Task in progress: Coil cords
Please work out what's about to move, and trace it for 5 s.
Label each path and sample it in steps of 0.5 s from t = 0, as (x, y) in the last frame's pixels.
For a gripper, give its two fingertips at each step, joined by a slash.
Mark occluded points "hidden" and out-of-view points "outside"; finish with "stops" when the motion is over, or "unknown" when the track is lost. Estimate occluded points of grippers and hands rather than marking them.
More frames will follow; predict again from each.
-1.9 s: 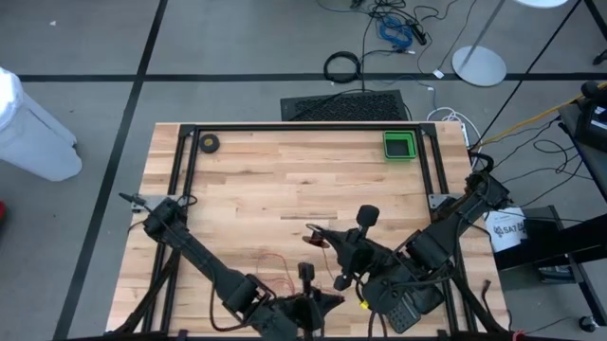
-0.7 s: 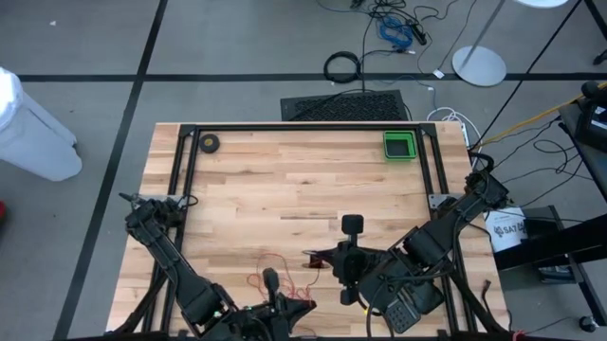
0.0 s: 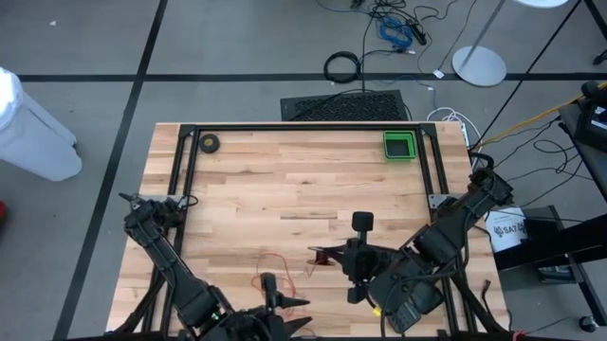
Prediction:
spool of red wire: (321, 257) (329, 258) (332, 255) (332, 255) (332, 255) (330, 264) (329, 272) (327, 281) (313, 262) (298, 242) (298, 247)
robot's left gripper: (310, 303)/(312, 318) (292, 292)/(294, 307) (309, 283)/(314, 298) (317, 274)/(323, 287) (319, 269)/(325, 282) (321, 271)/(323, 276) (305, 268)/(305, 268) (307, 263)/(308, 263) (312, 260)/(312, 260) (313, 259)/(313, 259) (308, 262)/(308, 263)
robot's right gripper: (324, 249)/(324, 249) (333, 250)/(333, 250) (335, 248)/(335, 248) (336, 247)/(336, 247) (336, 247)/(336, 247) (336, 247)/(336, 247) (335, 252)/(335, 252) (331, 272)/(331, 272) (316, 251)/(316, 251) (303, 235)/(303, 235) (302, 233)/(302, 233)

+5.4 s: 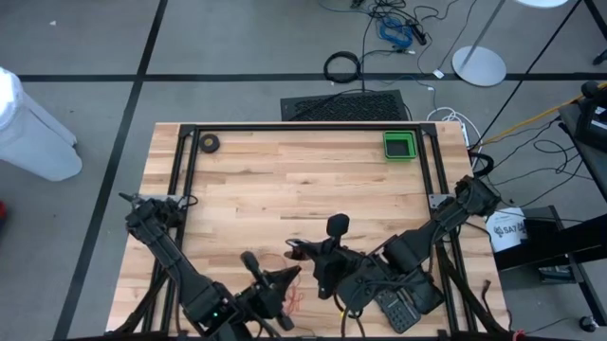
spool of red wire: (299, 251) (314, 266) (321, 279) (338, 261) (346, 252) stops
robot's left gripper: (299, 267)/(299, 267) (296, 273)/(296, 273) (296, 288)/(296, 293) (303, 280)/(305, 289) (316, 279)/(318, 288) (322, 272)/(325, 281) (325, 268)/(328, 276) (320, 269)/(323, 277) (317, 264)/(321, 272) (320, 263)/(324, 271) (321, 265)/(321, 266)
robot's right gripper: (301, 244)/(301, 244) (317, 260)/(317, 260) (322, 271)/(322, 271) (341, 250)/(341, 250) (353, 245)/(353, 245) stops

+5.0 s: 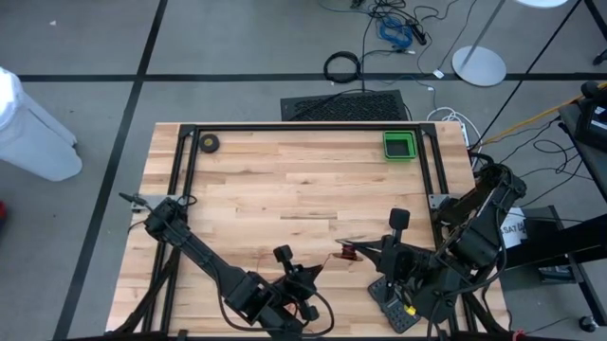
spool of red wire: (348, 250) (340, 254) (325, 241) (315, 234) (313, 240) (316, 255) (322, 268) (333, 276) (345, 271) (355, 268) (355, 268)
robot's left gripper: (321, 265)/(321, 266) (319, 256)/(319, 257) (323, 247)/(323, 247) (324, 248)/(324, 248) (319, 255)/(319, 255) (306, 266)/(306, 267) (301, 276)/(301, 276) (301, 282)/(302, 291) (308, 286)/(309, 296) (321, 274)/(323, 283) (323, 273)/(325, 283)
robot's right gripper: (353, 244)/(353, 244) (346, 247)/(346, 247) (330, 233)/(330, 233) (317, 224)/(317, 224) (315, 232)/(315, 232) (316, 247)/(316, 247) (324, 264)/(324, 264) (335, 265)/(335, 265) (353, 255)/(353, 255) (359, 261)/(359, 261) (360, 260)/(360, 260)

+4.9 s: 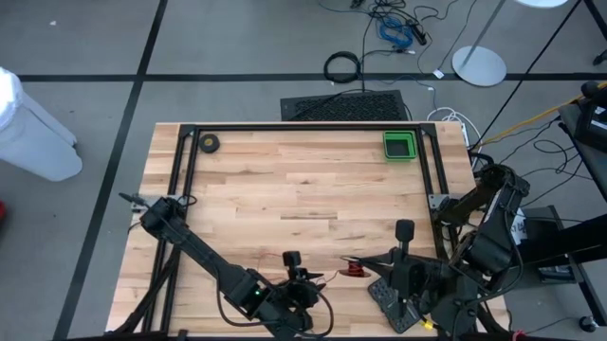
spool of red wire: (355, 268) (355, 268) (355, 268) (355, 268) (351, 261) (331, 249) (323, 245) (320, 243) (314, 248) (313, 252) (326, 264)
robot's left gripper: (323, 274)/(325, 283) (325, 272)/(327, 281) (326, 272)/(328, 280) (327, 275)/(327, 276) (325, 263)/(325, 263) (326, 258)/(326, 258) (323, 248)/(323, 248) (326, 253)/(326, 253) (328, 261)/(328, 261) (327, 270)/(327, 270) (317, 265)/(317, 265)
robot's right gripper: (360, 260)/(360, 260) (360, 261)/(360, 261) (360, 261)/(360, 261) (360, 261)/(360, 261) (356, 256)/(356, 256) (334, 238)/(334, 238) (327, 240)/(327, 240) (325, 237)/(325, 237) (317, 240)/(317, 240) (315, 245)/(315, 245) (329, 256)/(329, 256)

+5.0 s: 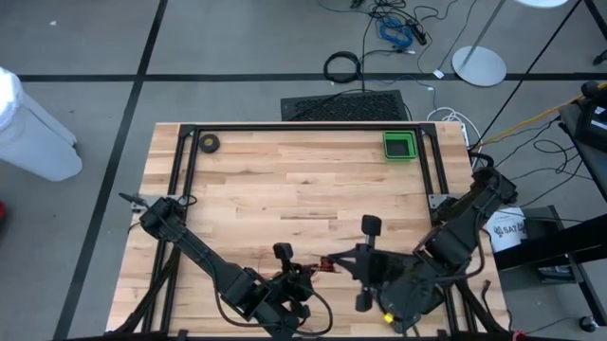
spool of red wire: (326, 264) (328, 270) (326, 271) (326, 268) (332, 269) (335, 268) (336, 264) (337, 266) (338, 269) (339, 272) (339, 274)
robot's left gripper: (317, 265)/(317, 265) (316, 255)/(316, 255) (316, 248)/(316, 248) (319, 244)/(319, 244) (314, 250)/(316, 256) (310, 259)/(314, 269) (309, 262)/(314, 276) (302, 272)/(306, 288) (314, 279)/(318, 296) (323, 275)/(326, 292) (325, 280)/(328, 298)

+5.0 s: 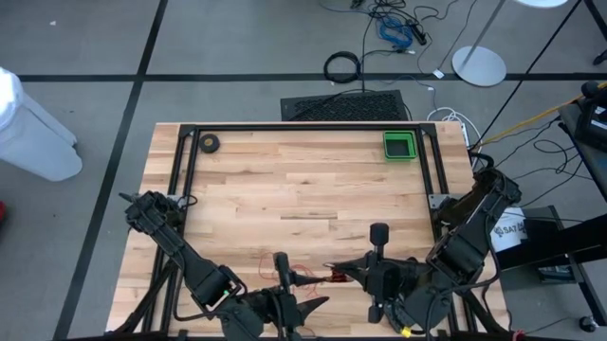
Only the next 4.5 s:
spool of red wire: (339, 274) (338, 277) (337, 274) (332, 274) (316, 283) (309, 286) (311, 287) (311, 289) (307, 293) (302, 308)
robot's left gripper: (325, 280)/(328, 298) (333, 283)/(336, 300) (332, 281)/(334, 287) (329, 279)/(330, 279) (309, 291)/(309, 291) (305, 295)/(305, 296) (308, 297)/(308, 298) (307, 298)/(307, 299) (305, 301)/(305, 302) (297, 320)/(297, 321)
robot's right gripper: (335, 264)/(335, 264) (334, 268)/(334, 268) (333, 267)/(333, 267) (340, 267)/(340, 264) (370, 266)/(370, 257) (336, 284)/(335, 275) (306, 295)/(303, 283) (300, 307)/(296, 293) (298, 298)/(298, 298) (312, 281)/(312, 281)

